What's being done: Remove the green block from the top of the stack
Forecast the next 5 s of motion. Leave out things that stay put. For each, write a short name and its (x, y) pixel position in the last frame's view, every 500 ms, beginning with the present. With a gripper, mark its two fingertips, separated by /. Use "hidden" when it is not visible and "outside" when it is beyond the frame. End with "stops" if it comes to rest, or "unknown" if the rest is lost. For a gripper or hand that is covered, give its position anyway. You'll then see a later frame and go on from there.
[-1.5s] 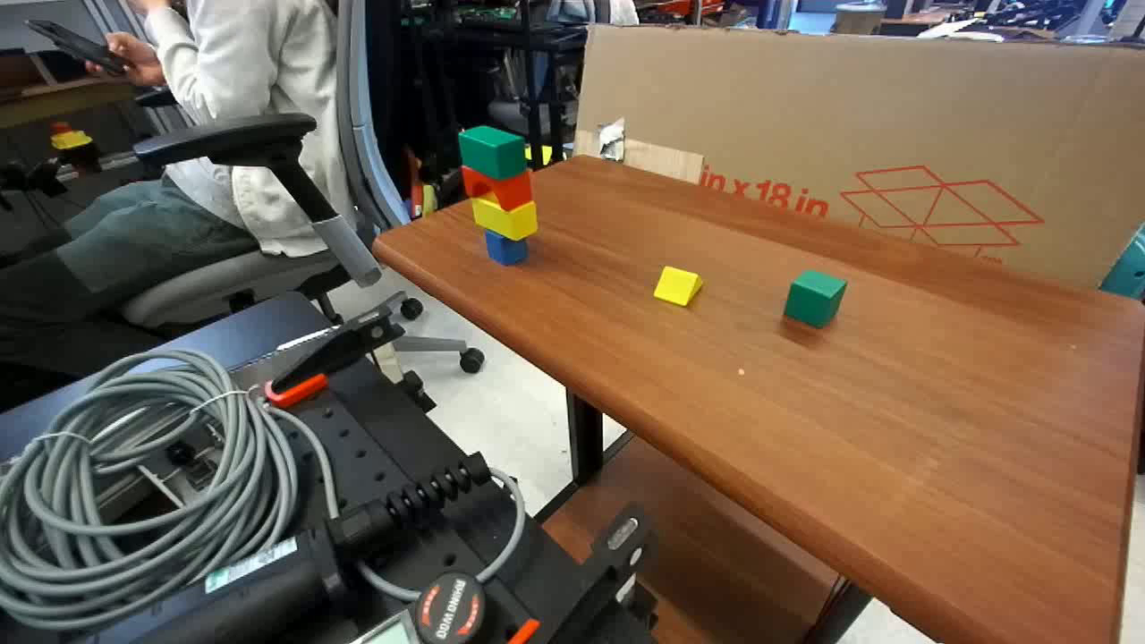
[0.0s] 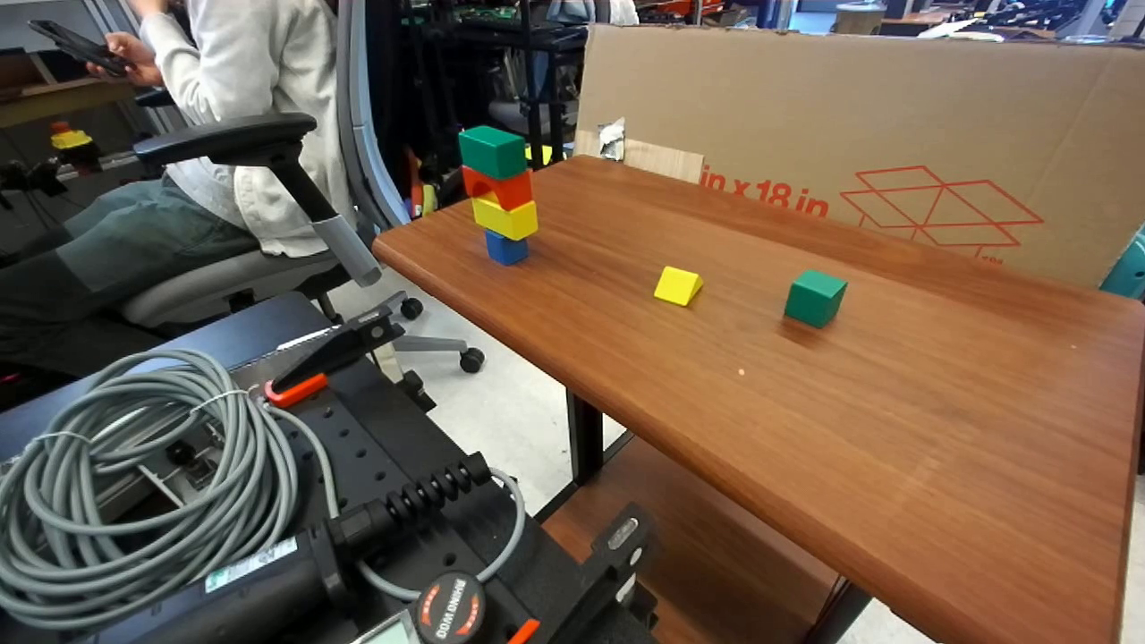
green rectangular block: (492, 152) (492, 152) (492, 152) (492, 152) (492, 152) (496, 150) (523, 139) (606, 131) (672, 187) (708, 225) (712, 233)
black robot gripper: outside outside (431, 104)/(499, 118) (444, 119)/(509, 133) (453, 127)/(515, 143) (467, 135)/(517, 153) (493, 123)/(547, 140) (571, 117)/(635, 133) (636, 178)/(707, 190) (674, 216)/(744, 229) (674, 208)/(751, 221)

